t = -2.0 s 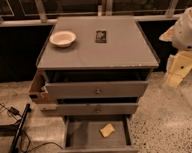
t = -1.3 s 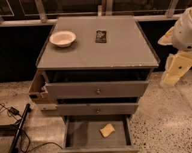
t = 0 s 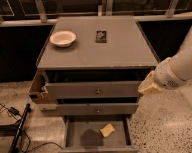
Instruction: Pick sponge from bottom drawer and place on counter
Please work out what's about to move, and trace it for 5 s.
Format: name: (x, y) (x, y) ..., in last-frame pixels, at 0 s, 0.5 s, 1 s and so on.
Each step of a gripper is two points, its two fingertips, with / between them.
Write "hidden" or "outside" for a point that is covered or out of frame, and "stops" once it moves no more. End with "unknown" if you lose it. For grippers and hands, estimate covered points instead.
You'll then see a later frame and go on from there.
robot gripper: (139, 89)/(139, 91) (138, 93)/(138, 95) (135, 105)/(135, 108) (133, 111)/(133, 113) (131, 116)/(131, 118) (127, 122)/(127, 124) (123, 125)/(123, 127) (120, 129)/(120, 131) (119, 130)/(119, 132) (116, 131)/(116, 133) (113, 131)/(113, 133)

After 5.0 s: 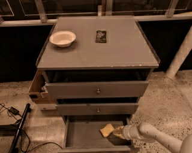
robot gripper: (113, 131)/(113, 133) (115, 125)/(112, 141) (115, 122)/(110, 143) (113, 123)/(108, 142) (112, 123)/(107, 142) (111, 122)/(105, 142) (110, 121)/(104, 143) (110, 122)/(103, 141) (108, 124)/(104, 138) (108, 125)/(103, 137) (108, 125)/(104, 138)

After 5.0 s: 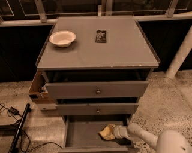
yellow sponge: (107, 132) (109, 131) (114, 127) (116, 125) (120, 120) (125, 113) (127, 110) (131, 101) (135, 93) (136, 87) (134, 76)
robot gripper: (108, 125)/(104, 138) (110, 124)/(108, 138) (113, 119)/(113, 134) (115, 116)/(114, 132) (119, 111)/(118, 127) (125, 103)/(123, 121) (126, 100)/(125, 118) (131, 91)/(129, 110) (136, 82)/(133, 102) (137, 76)/(133, 96) (136, 65)/(130, 84)

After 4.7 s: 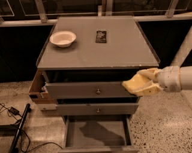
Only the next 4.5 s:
yellow sponge: (136, 84) (133, 72) (126, 63) (119, 56) (114, 53) (111, 53) (111, 54) (111, 54) (111, 54) (112, 55)
robot gripper: (138, 73)/(133, 93) (134, 61)/(129, 80) (129, 52)/(124, 71) (122, 46)/(118, 64) (117, 44)/(114, 60) (115, 44)/(111, 59) (114, 45)/(110, 60) (114, 45)/(110, 60) (114, 45)/(110, 60) (118, 40)/(111, 63)

